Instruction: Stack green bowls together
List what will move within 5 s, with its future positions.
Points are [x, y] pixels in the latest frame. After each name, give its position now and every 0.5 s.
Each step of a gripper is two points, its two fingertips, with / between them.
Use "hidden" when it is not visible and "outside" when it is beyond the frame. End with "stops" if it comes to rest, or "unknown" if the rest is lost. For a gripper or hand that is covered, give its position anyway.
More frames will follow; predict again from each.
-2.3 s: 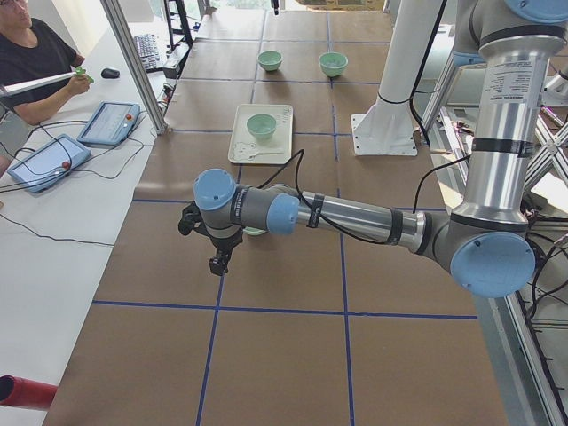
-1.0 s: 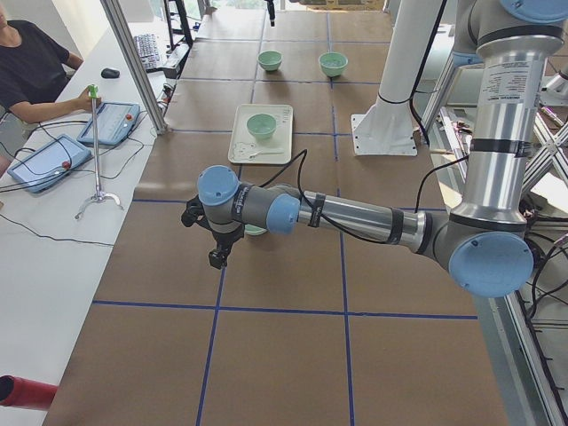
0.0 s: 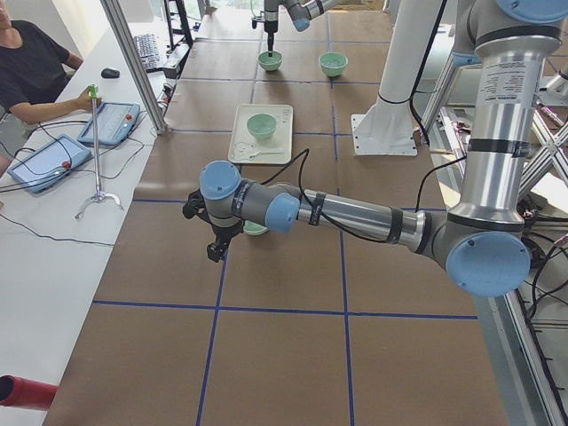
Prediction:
green bowl: [270, 60] [270, 60] [268, 71] [267, 86] [265, 108] [265, 114] [264, 120] stops
green bowl: [255, 224] [255, 224] [255, 224] [255, 224] [255, 224] [255, 224] [255, 224] [255, 224] [255, 224] [255, 224] [254, 209]
left gripper: [211, 258]/[217, 261] [210, 257]/[217, 260] [210, 256]/[217, 258] [210, 254]/[217, 256] [210, 254]/[217, 256] [210, 254]/[217, 256] [210, 254]/[217, 256] [213, 253]/[219, 256] [226, 251]/[232, 253] [238, 249]/[244, 250] [246, 232]/[252, 233]
right gripper: [270, 56]/[272, 53] [271, 57]/[272, 54] [270, 67]/[271, 65] [269, 81]/[270, 79] [269, 103]/[270, 101] [269, 108]/[270, 106] [268, 113]/[269, 110] [265, 112]/[266, 109] [264, 98]/[265, 95] [263, 83]/[264, 81] [262, 74]/[264, 71]

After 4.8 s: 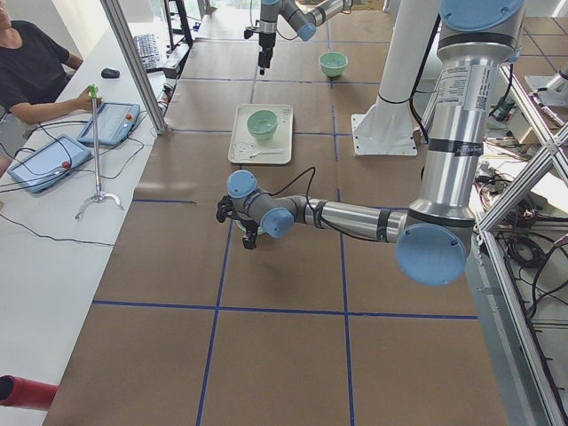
green bowl: [255, 224] [254, 188] [253, 152] [254, 130] [258, 124] [261, 120] stops
left gripper: [246, 248]/[252, 248] [246, 208]/[252, 209] [247, 169]/[251, 170] [249, 144]/[253, 144] [254, 135]/[258, 136] [256, 130]/[260, 130] [248, 135]/[252, 135] [237, 151]/[242, 152] [217, 205]/[223, 208] [204, 250]/[211, 253] [212, 266]/[219, 269]
right gripper: [262, 75]/[264, 72] [263, 72]/[265, 70] [265, 70]/[267, 68] [266, 68]/[268, 66] [267, 68]/[269, 66] [268, 66]/[269, 64] [266, 58]/[268, 57] [265, 48]/[266, 46] [265, 27]/[267, 26] [265, 12]/[267, 11] outside

